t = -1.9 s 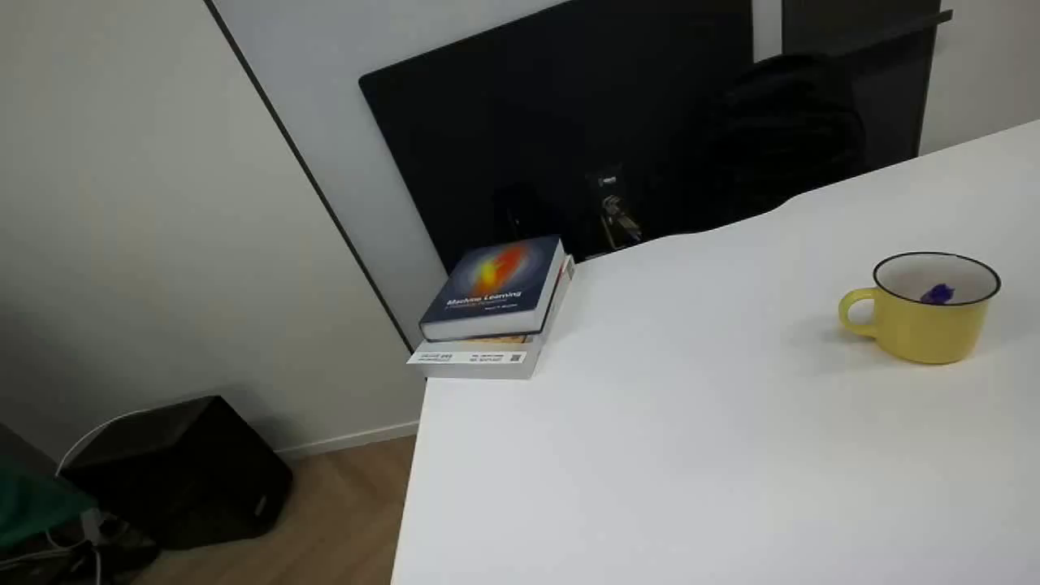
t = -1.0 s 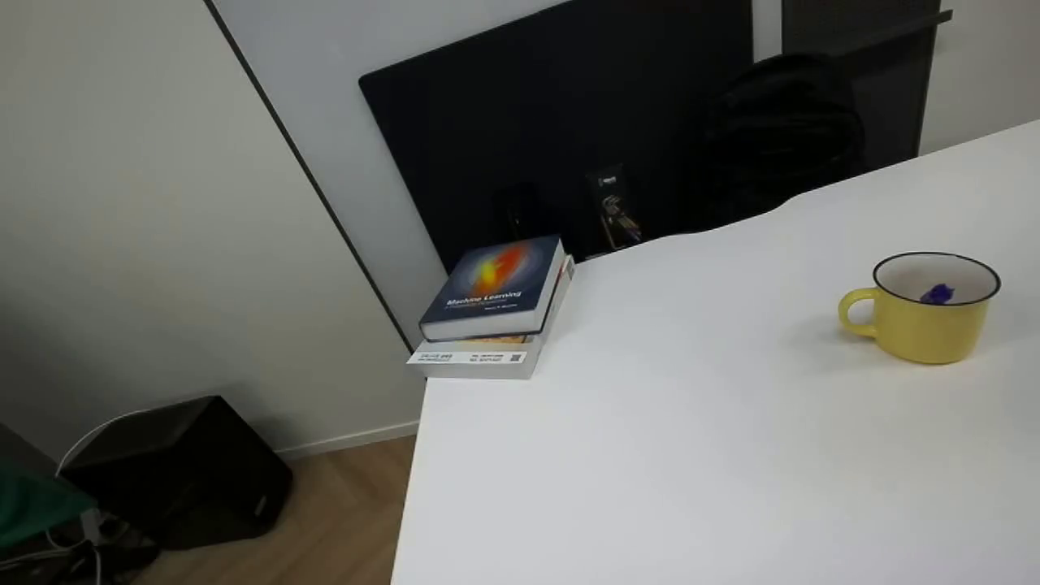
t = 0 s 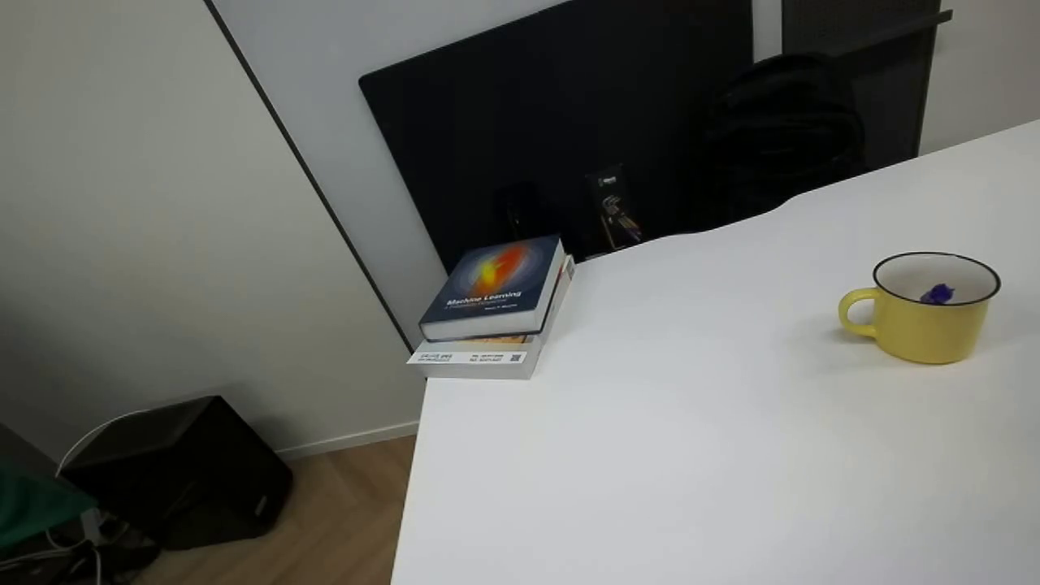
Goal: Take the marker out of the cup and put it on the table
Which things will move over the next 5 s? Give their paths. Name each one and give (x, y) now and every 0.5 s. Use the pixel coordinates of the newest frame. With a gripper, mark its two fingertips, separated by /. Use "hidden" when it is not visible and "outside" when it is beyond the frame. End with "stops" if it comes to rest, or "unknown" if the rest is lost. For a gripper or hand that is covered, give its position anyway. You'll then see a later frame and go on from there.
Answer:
gripper: outside outside outside outside outside/(1015, 86) (982, 91)/(917, 154) (952, 135)/(894, 197) (952, 178)/(900, 240) (968, 207)/(916, 270) (992, 213)/(938, 276) (991, 214)/(937, 277)

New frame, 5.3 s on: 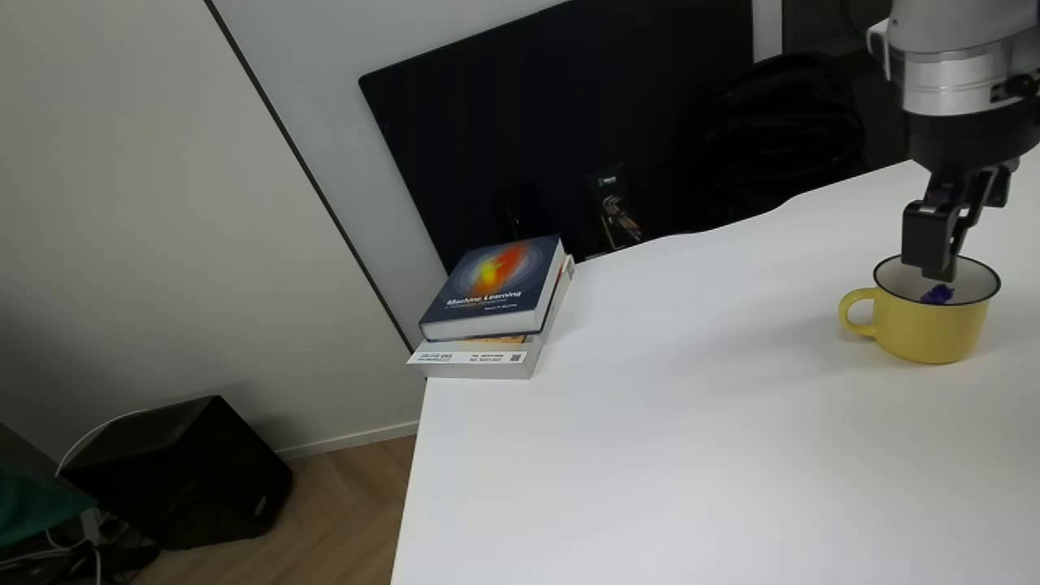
white marker with purple cap: (926, 315) (926, 315) hidden hidden hidden hidden hidden hidden hidden (910, 219) (939, 244)
yellow mug: (928, 307) (928, 307) (928, 307) (928, 306) (928, 304) (925, 299) (921, 303) (915, 299) (909, 293) stops
gripper: (987, 208)/(939, 275) (958, 223)/(922, 296) (955, 245)/(934, 323) (951, 255)/(938, 321) (947, 281)/(942, 306) (942, 275)/(938, 293) (931, 268)/(927, 284) (917, 256)/(912, 272) (911, 211)/(905, 226) (912, 172)/(904, 187) (974, 197)/(964, 210)

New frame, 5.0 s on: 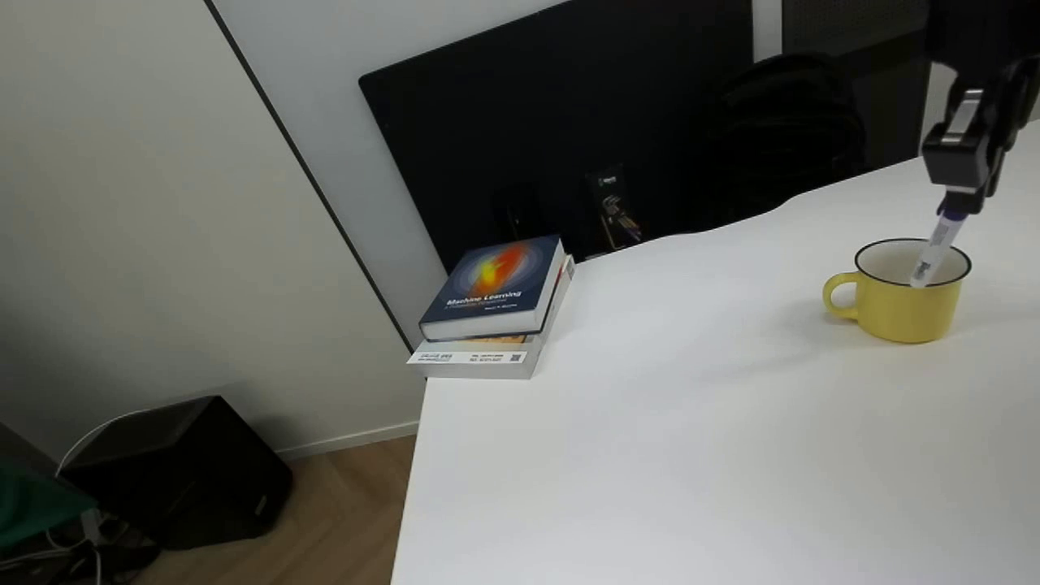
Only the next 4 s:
white marker with purple cap: (939, 244) (988, 323) hidden hidden hidden hidden hidden hidden hidden
gripper: (974, 197)/(964, 210) outside outside outside outside outside outside outside outside/(1033, 356)

